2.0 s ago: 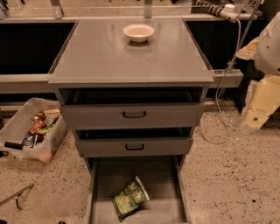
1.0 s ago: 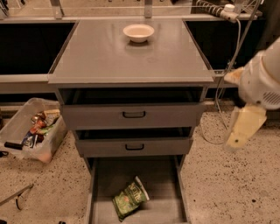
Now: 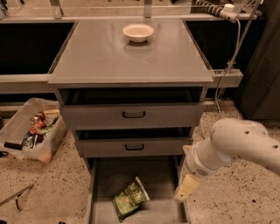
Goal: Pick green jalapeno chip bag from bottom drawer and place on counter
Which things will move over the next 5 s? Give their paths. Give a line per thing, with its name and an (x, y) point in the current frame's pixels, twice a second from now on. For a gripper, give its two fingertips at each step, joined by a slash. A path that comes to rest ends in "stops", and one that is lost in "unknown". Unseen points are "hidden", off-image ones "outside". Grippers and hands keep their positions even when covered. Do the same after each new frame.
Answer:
robot gripper with yellow fingers: (178, 200)/(184, 148) (175, 197)/(183, 145) (170, 198)/(179, 149) (155, 208)/(167, 164) (144, 212)/(158, 175) (140, 218)/(154, 182) (136, 222)/(150, 188) (127, 222)/(139, 192) (121, 222)/(134, 194) (121, 221)/(133, 190) (119, 215)/(133, 181)

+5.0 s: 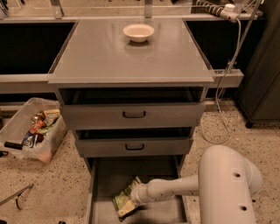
green jalapeno chip bag: (130, 199) (130, 199) (130, 199) (129, 201) (128, 203) (126, 205) (126, 206) (126, 206) (126, 205) (126, 201) (129, 193)
robot gripper with yellow fingers: (119, 215)/(133, 181) (121, 212)/(136, 178) (122, 213)/(138, 179) (124, 212)/(138, 181) (124, 208)/(136, 185) (123, 208)/(134, 187) (122, 213)/(136, 184) (122, 212)/(136, 185) (123, 208)/(131, 191) (124, 201)/(128, 193) (127, 191)/(131, 184)

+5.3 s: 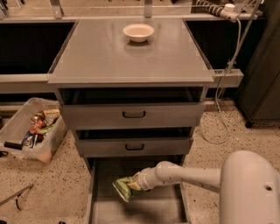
green jalapeno chip bag: (131, 187) (131, 187) (131, 187) (129, 180) (128, 178) (123, 164) (115, 147) (114, 138) (112, 115) (112, 83) (111, 50)
robot gripper with yellow fingers: (128, 184)/(132, 179) (128, 184)/(132, 178) (127, 184)/(132, 178) (128, 177)/(132, 171) (126, 175)/(130, 168) (122, 160)/(125, 154) (115, 143)/(119, 136) (113, 135)/(118, 127) (112, 112)/(116, 104) (112, 79)/(116, 71) (110, 45)/(114, 37)

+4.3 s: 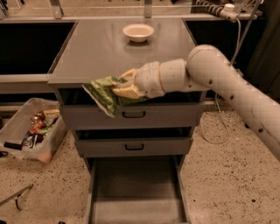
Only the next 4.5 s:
green jalapeno chip bag: (112, 94) (111, 61) (120, 46) (133, 41) (147, 35) (154, 47) (153, 56) (153, 56) (147, 61) (141, 66)
robot gripper with yellow fingers: (112, 91)/(117, 82) (110, 57)/(115, 48) (118, 42)/(123, 34) (130, 36)/(135, 28) (143, 30)/(147, 23) (148, 43)/(153, 36) (147, 53)/(153, 47) (148, 53)/(153, 47) (143, 61)/(160, 40) (139, 68)/(168, 33)

